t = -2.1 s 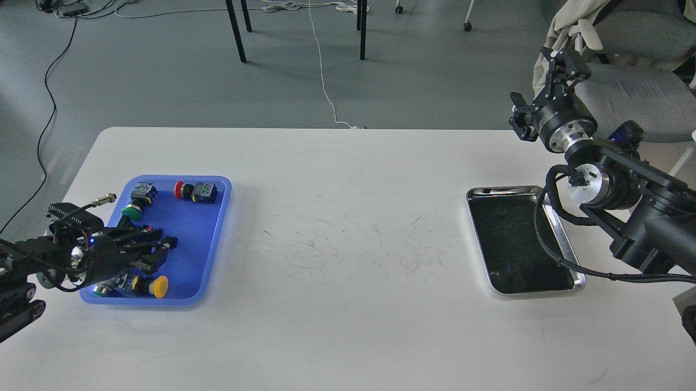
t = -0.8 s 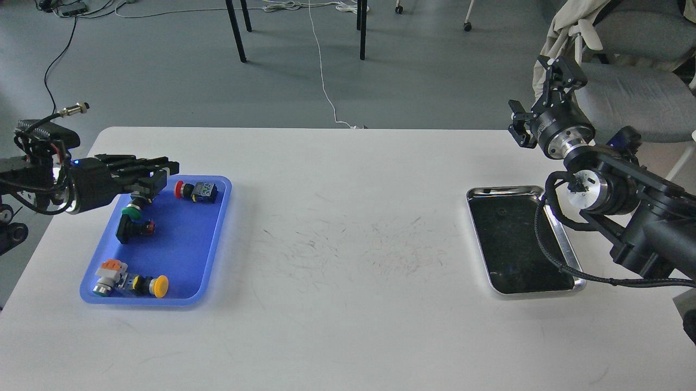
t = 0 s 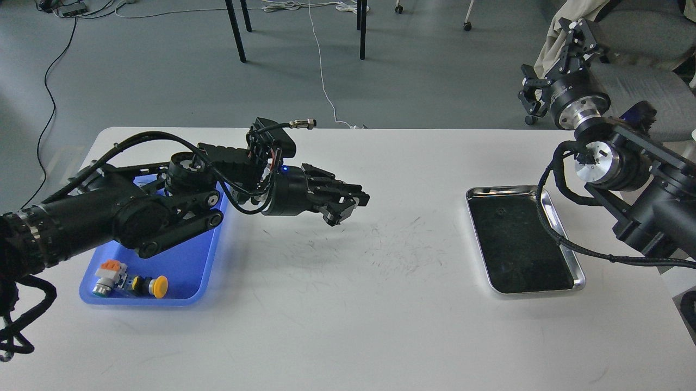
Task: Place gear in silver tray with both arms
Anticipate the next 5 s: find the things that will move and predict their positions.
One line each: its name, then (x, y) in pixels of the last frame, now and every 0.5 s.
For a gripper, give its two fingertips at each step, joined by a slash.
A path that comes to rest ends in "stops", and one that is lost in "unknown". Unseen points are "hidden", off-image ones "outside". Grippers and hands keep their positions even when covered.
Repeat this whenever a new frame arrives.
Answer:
small black gear: (362, 199) (423, 217) (408, 212) (399, 231) (410, 249) (419, 260) (423, 267) (424, 270) stops
robot's left gripper: (360, 195)/(358, 193) (424, 215)/(422, 213) (409, 211)/(407, 209) (400, 230)/(398, 228) (412, 247)/(410, 245) (427, 264)/(425, 261) (426, 269)/(424, 266) (428, 271)/(422, 264) (429, 272)/(421, 264) (432, 271)/(418, 257) (456, 205)/(431, 195)
robot's right gripper: (562, 20)/(526, 63) (569, 11)/(532, 55) (571, 11)/(535, 55) (574, 13)/(538, 56) (573, 17)/(538, 60) (572, 19)/(537, 62) (573, 16)/(537, 59) (568, 18)/(534, 61) (568, 18)/(534, 61) (568, 19)/(535, 62) (559, 16)/(528, 61)

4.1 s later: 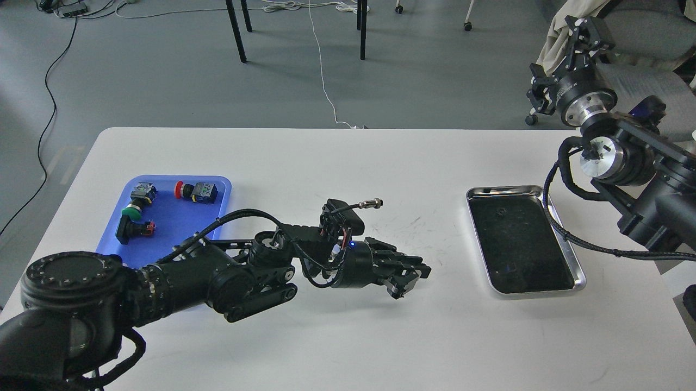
robot's left gripper: (429, 273)/(420, 263) (434, 267)/(419, 253) (462, 185)/(434, 178) (387, 116)/(360, 125) (295, 84)/(281, 112) (218, 63)/(221, 102) (143, 43)/(170, 84) (137, 67)/(168, 106) (139, 83)/(170, 120) (130, 85)/(163, 121) (126, 81)/(159, 118)
robot's right gripper: (568, 18)/(535, 61) (568, 19)/(534, 63) (554, 15)/(524, 60) outside/(511, 46) (511, 7)/(499, 55) (430, 71)/(446, 102) (377, 166)/(407, 157) (390, 227)/(410, 194) (417, 252)/(425, 210) (418, 284)/(422, 242) (429, 289)/(434, 253)

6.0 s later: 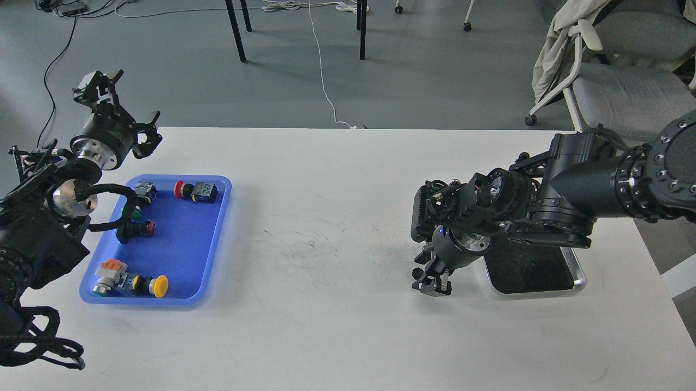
small black gear: (418, 274) (419, 265) (421, 252) (452, 226) (499, 235) (526, 244) (521, 247) (508, 247) stops
robot's left gripper: (118, 76)/(153, 112) (117, 76)/(153, 112) (117, 76)/(153, 113) (120, 79)/(155, 115) (125, 81)/(159, 117) (125, 81)/(160, 117) (125, 82)/(159, 118) (125, 82)/(159, 118) (112, 79)/(145, 117) (107, 80)/(140, 119) (169, 74)/(198, 113)
robot's right gripper: (420, 286)/(422, 266) (417, 283)/(418, 272) (420, 271)/(420, 270) (473, 212)/(473, 212) (522, 239)/(522, 238) (521, 249)/(522, 247) (515, 256)/(520, 241) (501, 248)/(511, 223) (438, 176)/(461, 153) (473, 47)/(500, 58) outside/(566, 31)

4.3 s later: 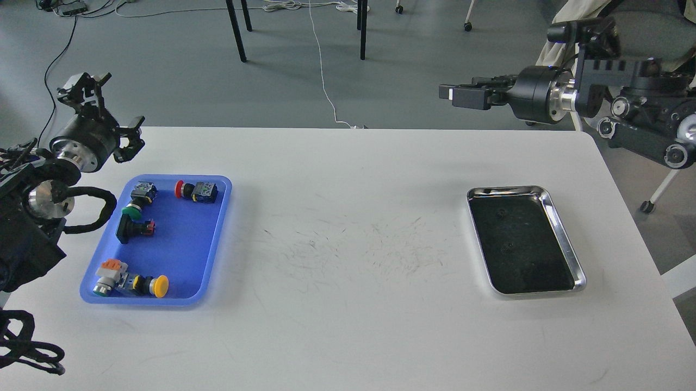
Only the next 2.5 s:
robot's left gripper: (104, 79)/(137, 117) (146, 75)/(177, 113) (185, 64)/(214, 104) (173, 44)/(208, 85) (172, 51)/(206, 91) (163, 51)/(200, 90)
robot's right gripper: (444, 87)/(475, 82) outside/(567, 27) outside/(549, 47) (555, 38)/(532, 84) (538, 53)/(514, 97) (522, 58)/(490, 99)

